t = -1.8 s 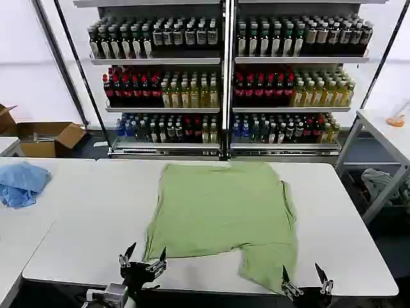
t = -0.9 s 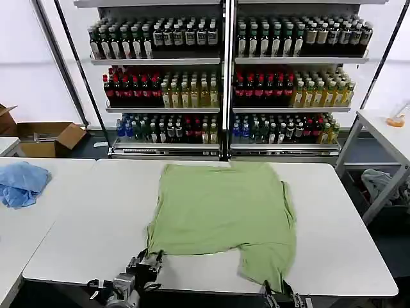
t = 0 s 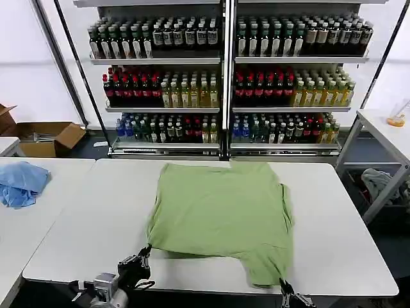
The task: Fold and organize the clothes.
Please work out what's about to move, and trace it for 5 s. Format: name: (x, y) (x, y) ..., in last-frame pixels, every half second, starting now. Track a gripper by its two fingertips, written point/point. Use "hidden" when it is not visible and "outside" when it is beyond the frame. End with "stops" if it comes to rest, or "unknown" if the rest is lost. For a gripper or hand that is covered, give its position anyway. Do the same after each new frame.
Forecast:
green shirt: (224, 215) (223, 211) (222, 207) (221, 204) (221, 203) (222, 203) (222, 204) (223, 205) (225, 212) (227, 226) (227, 234)
robot's left gripper: (150, 243)/(151, 243) (147, 234)/(147, 234) (149, 224)/(150, 224) (154, 212)/(155, 212) (144, 208)/(165, 212) (147, 216)/(163, 219) (157, 223)/(158, 223) (157, 226)/(158, 227) (154, 235)/(154, 235) (147, 249)/(148, 249) (132, 244)/(156, 249)
robot's right gripper: (287, 267)/(287, 267) (296, 237)/(296, 237) (291, 214)/(291, 214) (284, 206)/(284, 206) (270, 214)/(292, 210) (281, 227)/(304, 224) (286, 232)/(286, 232) (285, 236)/(285, 236) (290, 247)/(290, 247) (287, 269)/(311, 263) (291, 244)/(316, 238)

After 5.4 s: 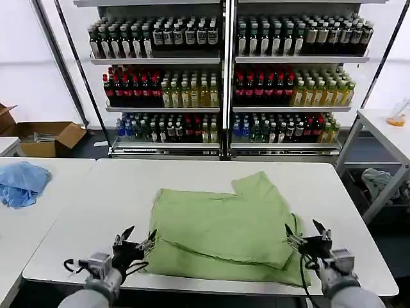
green shirt: (227, 234) (227, 234) (227, 234) (227, 234) (226, 233) (225, 231) (224, 230) (224, 233) (223, 243) stops
robot's left gripper: (137, 222)/(160, 226) (149, 191)/(169, 193) (155, 181)/(174, 184) (166, 187)/(167, 187) (167, 190)/(168, 190) (165, 189)/(166, 190) (162, 183)/(162, 183) (159, 192)/(160, 192) (160, 211)/(161, 211) (151, 215)/(172, 220) (143, 225)/(165, 226)
robot's right gripper: (280, 210)/(303, 207) (265, 185)/(285, 183) (256, 178)/(275, 177) (253, 179)/(270, 178) (261, 182)/(261, 182) (260, 178)/(260, 178) (266, 172)/(266, 172) (275, 185)/(275, 185) (278, 211)/(278, 211) (269, 222)/(291, 219) (276, 232)/(300, 229)

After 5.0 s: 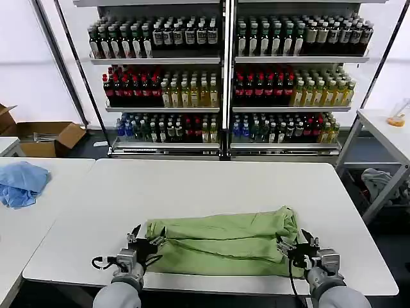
green shirt: (223, 245) (211, 243) (198, 241) (186, 239) (175, 236) (170, 235) (175, 237) (176, 237) (176, 237) (176, 237) (172, 236)
robot's left gripper: (143, 225)/(165, 226) (154, 234)/(154, 234) (146, 235)/(146, 235) (88, 209)/(88, 209) (113, 195)/(113, 194) (173, 201)/(174, 200) (197, 210)/(214, 206) (175, 204)/(194, 201) (136, 218)/(156, 215) (140, 225)/(160, 222) (153, 222)/(154, 222)
robot's right gripper: (276, 232)/(300, 229) (280, 234)/(304, 231) (281, 231)/(305, 228) (280, 227)/(304, 224) (277, 226)/(301, 222) stops

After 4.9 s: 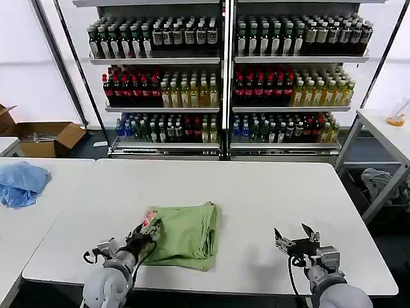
green shirt: (176, 237) (157, 232) (138, 227) (110, 217) (145, 212) (189, 207) (201, 206) (204, 207) (206, 207) stops
robot's left gripper: (153, 222)/(155, 221) (154, 225)/(155, 225) (122, 206)/(123, 206) (92, 181)/(93, 181) (172, 191)/(173, 191) (217, 190)/(237, 192) (222, 176)/(243, 177) (165, 175)/(187, 174) (120, 187)/(144, 184) (108, 191)/(133, 187) (106, 193)/(131, 189)
robot's right gripper: (275, 226)/(298, 222) (276, 226)/(299, 222) (277, 222)/(300, 218) (276, 221)/(299, 217) (282, 222)/(306, 219) (287, 221)/(312, 218) (284, 216)/(308, 213) (255, 204)/(276, 203) (230, 196)/(247, 200) (233, 198)/(233, 198) (225, 192)/(242, 194)

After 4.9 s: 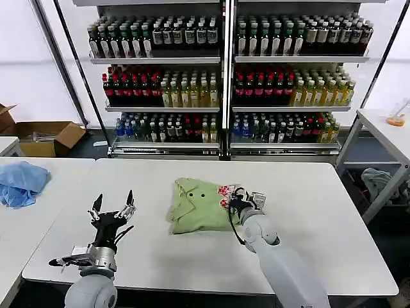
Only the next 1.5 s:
robot's left gripper: (105, 193)/(130, 189) (113, 195)/(138, 193) (116, 198)/(141, 197) (115, 205)/(140, 204)
robot's right gripper: (225, 192)/(241, 195) (238, 186)/(257, 185) (262, 193)/(286, 190) (277, 200)/(304, 197)

